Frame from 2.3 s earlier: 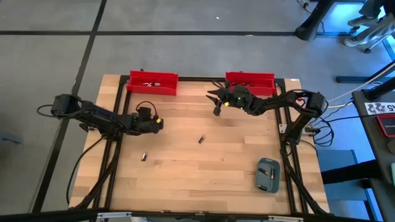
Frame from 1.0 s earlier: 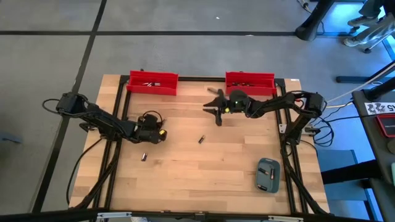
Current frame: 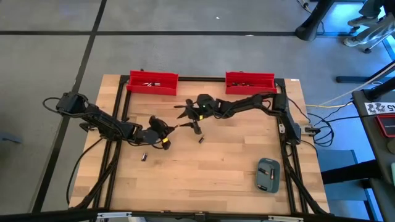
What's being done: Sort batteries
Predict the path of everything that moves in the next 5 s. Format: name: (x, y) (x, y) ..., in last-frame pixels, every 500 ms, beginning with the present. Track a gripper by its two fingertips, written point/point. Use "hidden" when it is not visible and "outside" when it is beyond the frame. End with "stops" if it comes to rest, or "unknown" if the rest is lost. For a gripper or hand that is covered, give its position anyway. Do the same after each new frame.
black and copper battery: (177, 126) (176, 127) (176, 128) hidden hidden hidden hidden hidden (246, 86) stops
robot's left gripper: (174, 129)/(174, 129) (175, 130)/(175, 130) (174, 128)/(175, 129) (171, 125)/(174, 128) (170, 121)/(173, 124) (170, 121)/(173, 124) (170, 121)/(173, 124) (174, 125)/(176, 129) (164, 131)/(167, 135) (155, 134)/(158, 137) (144, 158)/(147, 161)
robot's right gripper: (179, 126)/(178, 119) (178, 133)/(176, 128) (180, 125)/(180, 124) (215, 91)/(215, 90) (245, 79)/(245, 78) (242, 85)/(243, 84) (244, 79)/(248, 77) (229, 82)/(232, 78) (203, 120)/(203, 115) (188, 127)/(187, 122) (188, 128)/(187, 123)

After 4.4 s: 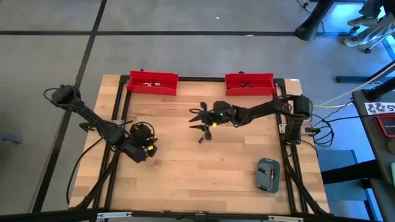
black battery with pale end: (201, 139) (201, 139) (201, 139) (201, 139) (201, 139) hidden hidden hidden hidden (260, 183) (260, 183)
robot's left gripper: (155, 135)/(158, 139) (147, 154)/(150, 157) (150, 147)/(153, 150) (157, 135)/(160, 138) (160, 133)/(163, 136) (165, 130)/(168, 134) (185, 130)/(187, 135) (186, 129)/(188, 134) (186, 128)/(188, 133) (186, 128)/(188, 133) (182, 124)/(185, 128)
robot's right gripper: (190, 127)/(189, 122) (188, 129)/(187, 125) (199, 139)/(196, 135) (201, 142)/(196, 134) (202, 141)/(200, 138) (221, 139)/(221, 138) (261, 167)/(261, 166) (266, 176)/(266, 175) (263, 175)/(263, 172) (268, 177)/(268, 175) (241, 144)/(242, 141)

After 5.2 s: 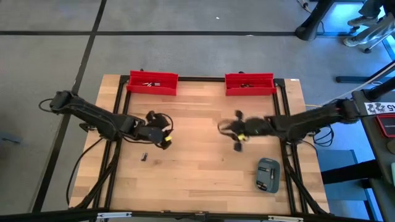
silver battery: (143, 157) (143, 157) (143, 157) (143, 157) (143, 157) hidden hidden hidden hidden (152, 84) hidden
robot's left gripper: (171, 124)/(174, 129) (137, 147)/(141, 150) (137, 162)/(144, 164) (136, 159)/(142, 161) (136, 155)/(141, 157) (140, 152)/(142, 153) (151, 140)/(152, 140) (173, 94)/(173, 94) (157, 81)/(157, 82) (160, 73)/(160, 73) (165, 92)/(165, 92)
robot's right gripper: (222, 135)/(222, 131) (194, 131)/(194, 128) (187, 134)/(185, 125) (187, 133)/(185, 124) (188, 133)/(185, 124) (191, 134)/(189, 125) (202, 123)/(201, 114) (199, 117)/(199, 108) (201, 102)/(202, 94) stops

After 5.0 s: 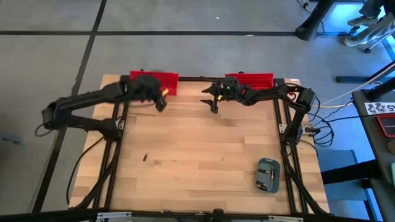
dark battery: (145, 157) hidden hidden hidden hidden (167, 144) (185, 133) (186, 132) (186, 133) (190, 126) (197, 111)
robot's left gripper: (165, 92)/(165, 92) (148, 132)/(148, 132) (144, 159)/(147, 163) (145, 153)/(148, 159) (144, 155)/(145, 157) (166, 145)/(166, 145) (186, 133)/(186, 134) (185, 134)/(186, 135) (185, 134)/(186, 134) (185, 134)/(186, 135) (178, 131)/(181, 136)
robot's right gripper: (200, 101)/(201, 92) (193, 121)/(193, 111) (191, 122)/(191, 112) (191, 120)/(191, 111) (192, 128)/(191, 118) (192, 142)/(188, 133) (183, 139)/(180, 132) (188, 129)/(186, 125) (186, 138)/(183, 132) (185, 135)/(185, 134) (216, 93)/(216, 92)

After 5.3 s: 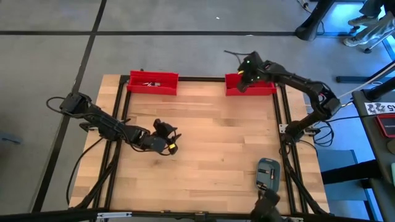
black and copper battery: hidden hidden hidden hidden hidden (245, 86) hidden hidden (235, 100) hidden (233, 96)
dark battery: hidden hidden hidden hidden hidden (243, 86) hidden hidden hidden (230, 90) (231, 90)
red plastic bin: (250, 84) (250, 84) (250, 85) (250, 85) (250, 85) (249, 87) (247, 94) (244, 101) (238, 100) stops
robot's left gripper: (178, 129)/(181, 134) (177, 129)/(181, 134) (177, 128)/(181, 133) (177, 118)/(181, 122) (178, 115)/(182, 120) (178, 115)/(181, 120) (178, 116)/(181, 121) (178, 119)/(182, 124) stops
robot's right gripper: (240, 80)/(241, 79) (242, 84)/(242, 84) (241, 82)/(246, 78) (239, 93)/(241, 87) (254, 90)/(256, 81) (255, 93)/(256, 89) (249, 98)/(250, 97) (238, 103)/(239, 103) (225, 95)/(228, 94) (245, 116)/(246, 109) (245, 128)/(244, 122)

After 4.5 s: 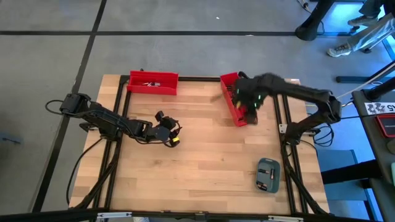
black and copper battery: hidden (233, 96) (233, 96) (235, 95) (242, 94) (235, 93) (234, 93) hidden hidden hidden hidden
dark battery: (230, 90) (231, 90) (231, 90) (233, 90) (241, 88) (235, 87) stops
robot's left gripper: (179, 121)/(182, 127) (179, 121)/(182, 127) (179, 121)/(182, 127) (179, 121)/(182, 127) (179, 121)/(182, 127) (179, 121)/(182, 127) (179, 121)/(182, 126) (179, 121)/(182, 126) (178, 112)/(182, 116) (162, 76)/(166, 81) (152, 86)/(155, 94)
robot's right gripper: (245, 116)/(246, 109) (245, 128)/(244, 122) (241, 126)/(241, 121) (243, 126)/(243, 121) (239, 124)/(239, 122) (235, 122)/(235, 119) (236, 122)/(235, 119) (234, 121)/(234, 114) (230, 110)/(230, 102) (227, 126)/(226, 119) (240, 126)/(240, 120)

